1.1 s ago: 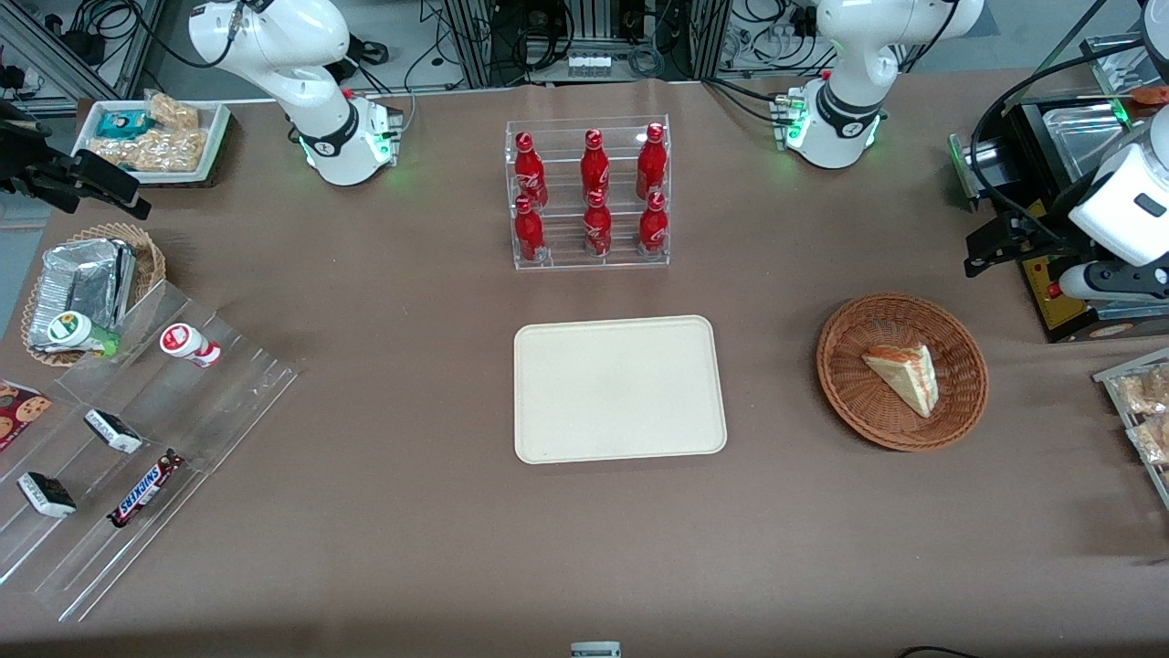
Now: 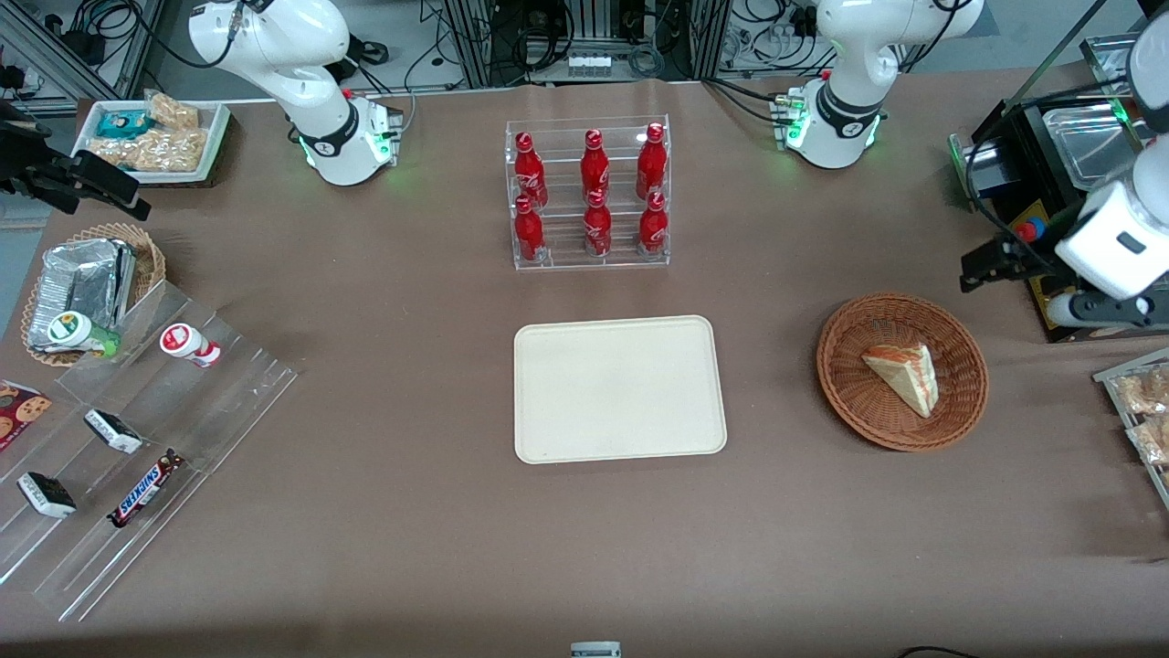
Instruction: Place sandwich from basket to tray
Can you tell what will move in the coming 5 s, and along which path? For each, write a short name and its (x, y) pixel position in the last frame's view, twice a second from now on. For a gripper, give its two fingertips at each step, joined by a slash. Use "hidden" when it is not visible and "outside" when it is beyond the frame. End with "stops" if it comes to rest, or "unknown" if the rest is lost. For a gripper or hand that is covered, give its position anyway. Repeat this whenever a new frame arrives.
triangular sandwich: (906, 377) (906, 377) (906, 377) (906, 377) (907, 377) (856, 386) (748, 392) (636, 393) (625, 391) (615, 390) (612, 389)
gripper: (968, 288)/(1042, 289) (948, 340)/(1007, 335) (916, 354)/(961, 331) (912, 371)/(935, 331) (906, 379)/(916, 350) (887, 378)/(896, 365) (727, 386)/(735, 382) (629, 370)/(637, 368) (612, 368)/(621, 366) (597, 371)/(634, 362) (682, 357)/(739, 335)

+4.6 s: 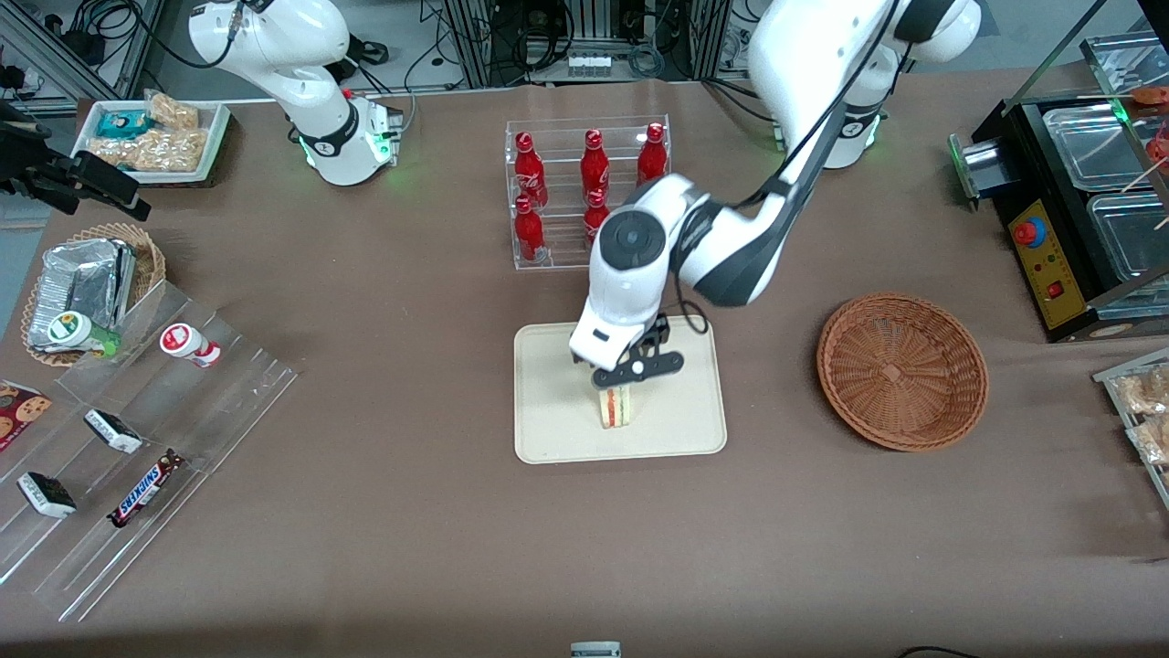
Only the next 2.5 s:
gripper: (595, 362)/(643, 350) (726, 368)/(784, 344) (903, 360)/(967, 346) (1004, 301)/(1077, 300) (992, 297)/(1067, 299) (990, 287)/(1063, 283)

